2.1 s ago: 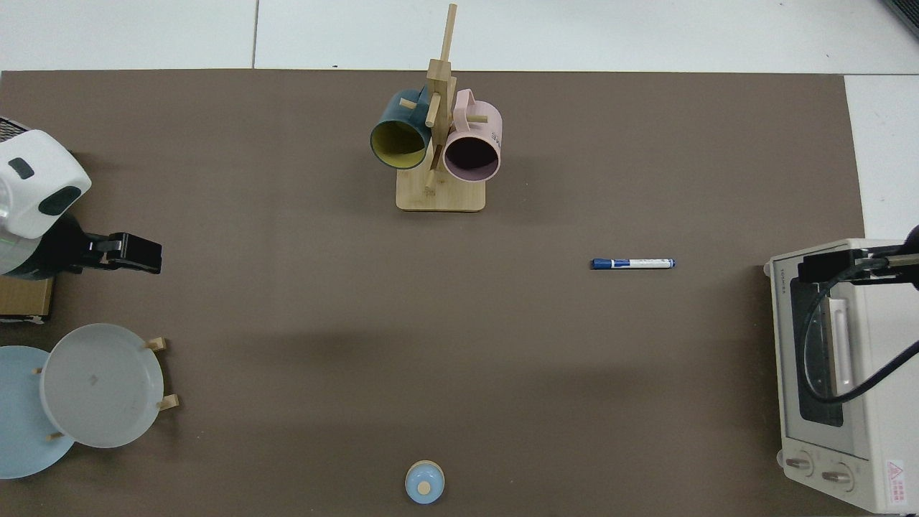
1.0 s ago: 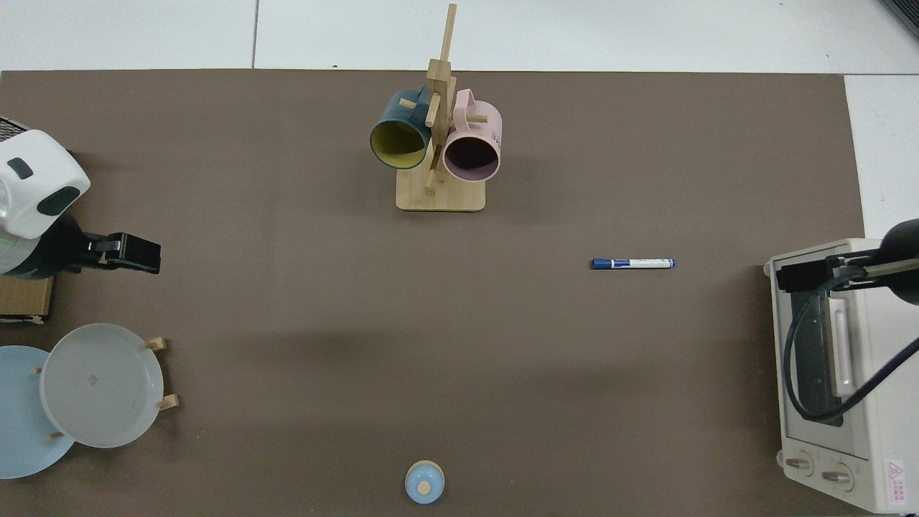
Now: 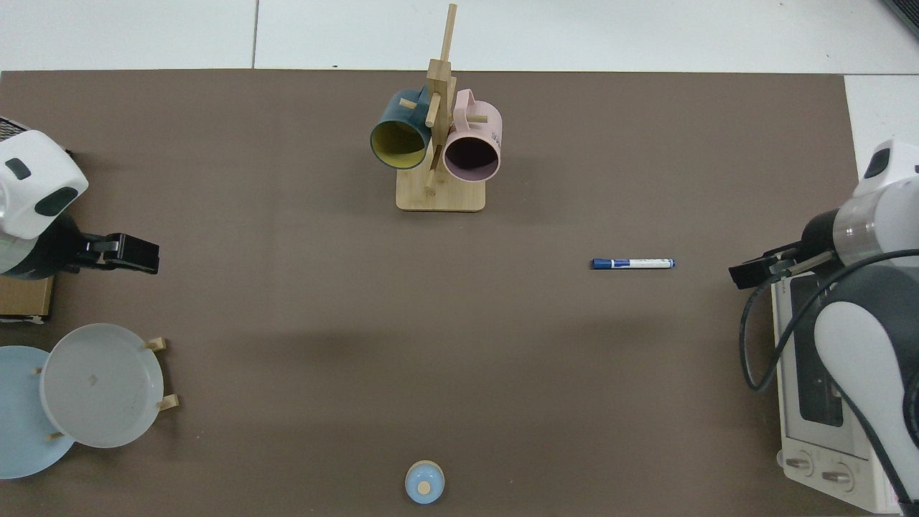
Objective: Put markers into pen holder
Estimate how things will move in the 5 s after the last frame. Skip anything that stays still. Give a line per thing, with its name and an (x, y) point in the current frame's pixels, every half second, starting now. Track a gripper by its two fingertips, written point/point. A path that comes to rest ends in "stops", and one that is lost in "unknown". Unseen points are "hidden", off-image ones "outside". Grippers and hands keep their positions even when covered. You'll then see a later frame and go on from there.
blue and white marker: (632, 264) (632, 264) (632, 264) (632, 264) (633, 263) (603, 253) (472, 266) (376, 289) (349, 286) (340, 287) (319, 292)
robot's left gripper: (154, 267)/(81, 267) (158, 258)/(87, 256) (166, 253)/(97, 246) (163, 260)/(100, 239) (158, 268)/(104, 232) (148, 277)/(112, 223) (139, 283)/(136, 217) (170, 283)/(190, 217) (237, 293)/(255, 228) (265, 303)/(286, 239) (275, 304)/(300, 251)
robot's right gripper: (756, 254)/(708, 284) (702, 250)/(686, 296) (662, 246)/(653, 294) (659, 241)/(652, 288) (658, 256)/(656, 269) (608, 259)/(606, 268) (483, 265)/(482, 276) (406, 299)/(403, 309) (366, 301)/(362, 312) (359, 306)/(354, 317) (360, 304)/(355, 315)

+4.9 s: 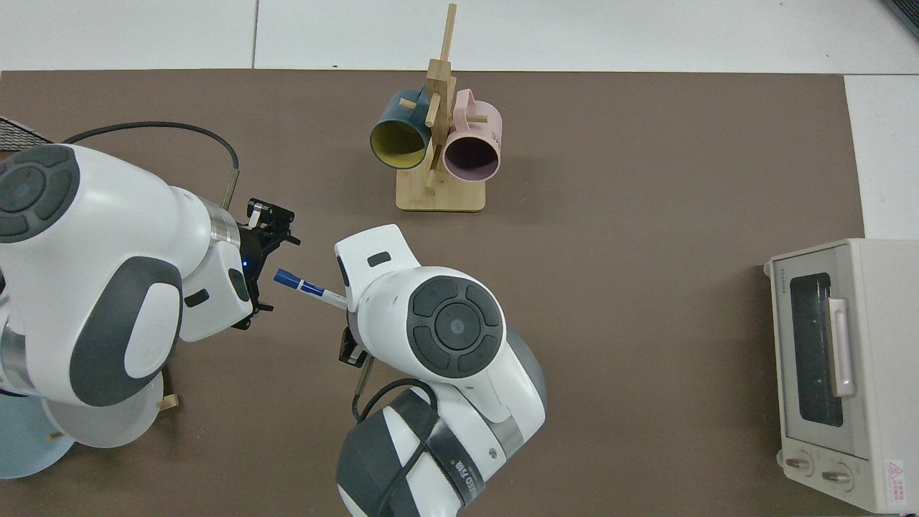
blue and white marker: (319, 292) (319, 292) (321, 297) (258, 298) (159, 286) (65, 279) hidden hidden hidden hidden hidden
robot's left gripper: (271, 304)/(297, 248) (301, 289)/(307, 277) (298, 294)/(304, 282) (192, 291)/(197, 279) (24, 283)/(27, 270) outside outside outside outside outside outside
robot's right gripper: (360, 305)/(355, 315) (361, 304)/(356, 314) (368, 294)/(356, 319) (477, 248)/(453, 308) (700, 182)/(666, 244) (794, 201)/(731, 235) (815, 216)/(745, 243) (819, 250)/(747, 267) (853, 264)/(780, 274) stops

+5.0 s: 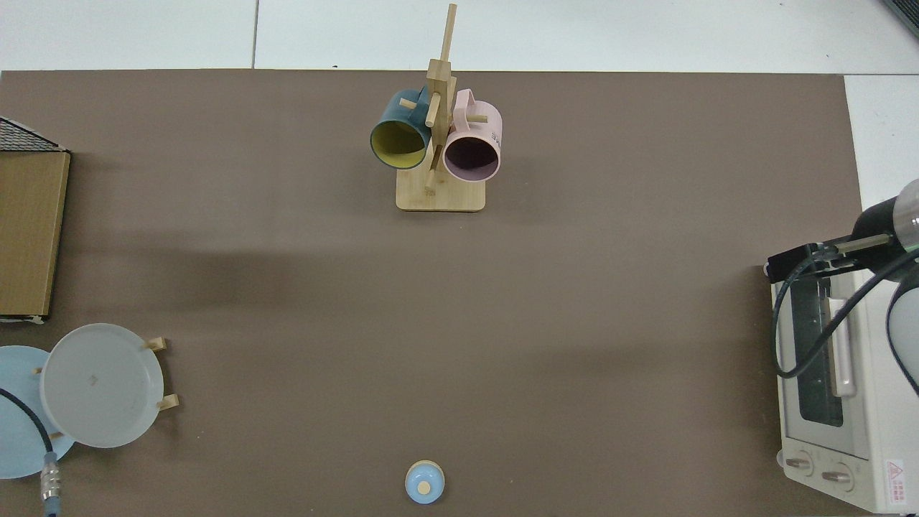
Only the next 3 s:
robot's left gripper: outside (62, 273)/(21, 229) (179, 292)/(127, 269) (192, 240)/(133, 227) (150, 242)/(81, 236) (131, 280)/(62, 277) (134, 280)/(60, 271)

